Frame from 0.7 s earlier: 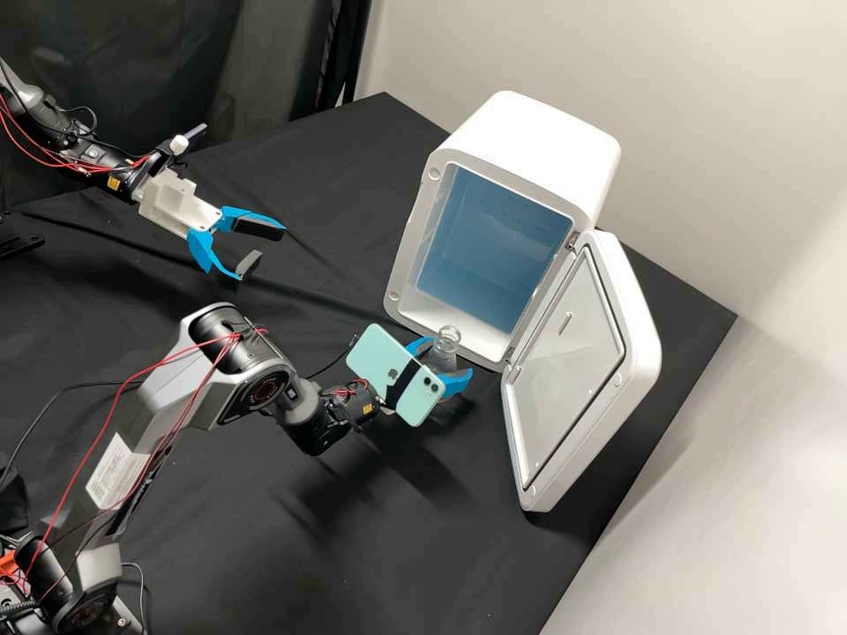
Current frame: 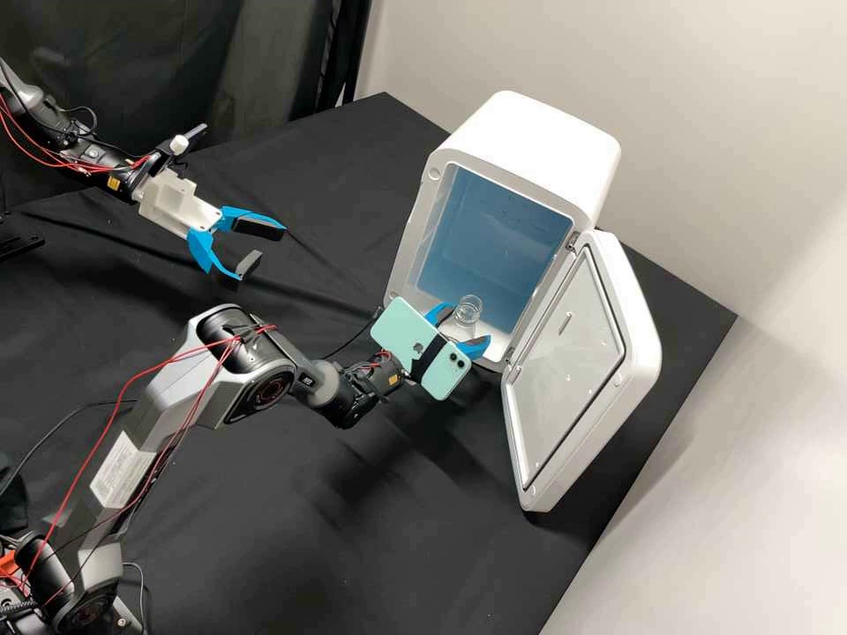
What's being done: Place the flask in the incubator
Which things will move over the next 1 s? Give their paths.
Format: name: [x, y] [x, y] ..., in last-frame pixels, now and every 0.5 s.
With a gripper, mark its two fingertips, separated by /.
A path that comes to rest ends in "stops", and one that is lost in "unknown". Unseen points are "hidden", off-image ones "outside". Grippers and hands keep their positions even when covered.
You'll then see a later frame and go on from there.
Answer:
clear glass flask: [461, 325] [466, 313] [470, 302]
right gripper: [455, 307]/[490, 337] [459, 294]/[493, 327] [464, 283]/[496, 315]

